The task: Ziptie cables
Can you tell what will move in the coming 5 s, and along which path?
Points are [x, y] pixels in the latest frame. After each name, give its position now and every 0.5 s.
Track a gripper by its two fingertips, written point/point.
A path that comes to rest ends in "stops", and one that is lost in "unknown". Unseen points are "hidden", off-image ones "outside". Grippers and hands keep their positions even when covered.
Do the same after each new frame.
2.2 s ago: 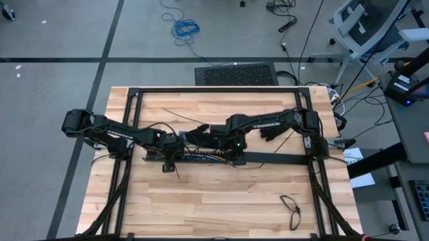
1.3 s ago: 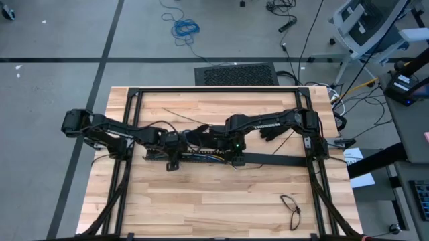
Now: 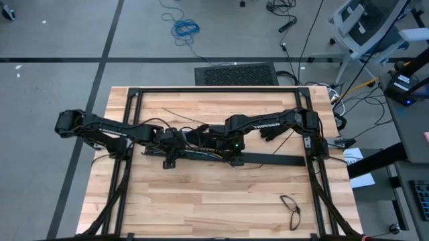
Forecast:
black zip tie: [174, 158] [176, 160] [176, 162] [176, 163] stops
robot's left gripper: [180, 149]/[179, 157] [180, 151]/[180, 152] [183, 144]/[183, 145] [182, 147]/[182, 148] [183, 144]/[184, 152] [186, 146]/[186, 156] [190, 147]/[189, 158] stops

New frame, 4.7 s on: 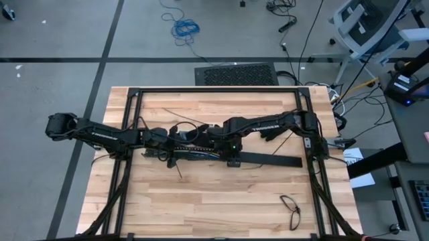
robot's left gripper: [190, 145]/[190, 156] [190, 145]/[190, 156] [190, 144]/[190, 156] [190, 144]/[190, 155] [190, 144]/[190, 155] [193, 143]/[192, 155] [193, 143]/[194, 147] [200, 146]/[200, 146] [208, 148]/[208, 148] [213, 151]/[213, 151] [213, 152]/[213, 152]

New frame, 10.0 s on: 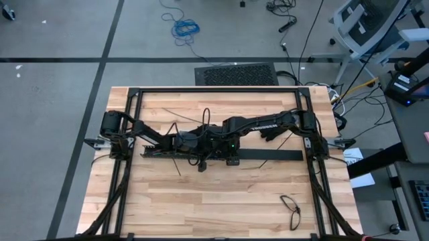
robot's left gripper: [219, 154]/[219, 155] [217, 155]/[217, 156] [216, 155]/[216, 156] [217, 151]/[217, 157] [217, 149]/[217, 157] [215, 148]/[215, 157] [213, 145]/[213, 153] [208, 147]/[207, 156] stops

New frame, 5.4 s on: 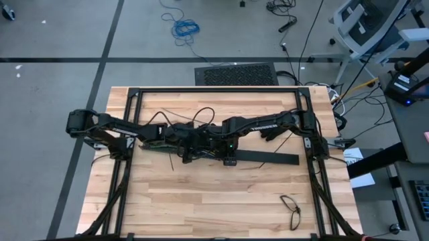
robot's left gripper: [205, 141]/[205, 150] [191, 139]/[190, 148] [186, 143]/[185, 151] [187, 148]/[187, 149] [189, 150]/[189, 150] [192, 146]/[191, 150] [195, 141]/[194, 151] [192, 137]/[192, 150] [191, 139]/[193, 151] [194, 142]/[195, 155] [201, 143]/[201, 157]

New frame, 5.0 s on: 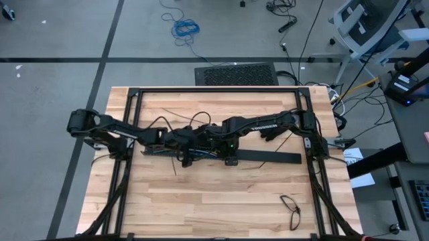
robot's left gripper: [201, 143]/[201, 157] [206, 144]/[206, 158] [210, 144]/[210, 158] [211, 146]/[211, 160] [214, 148]/[213, 161] [215, 148]/[215, 162] [214, 148]/[214, 161] [214, 148]/[214, 160] stops

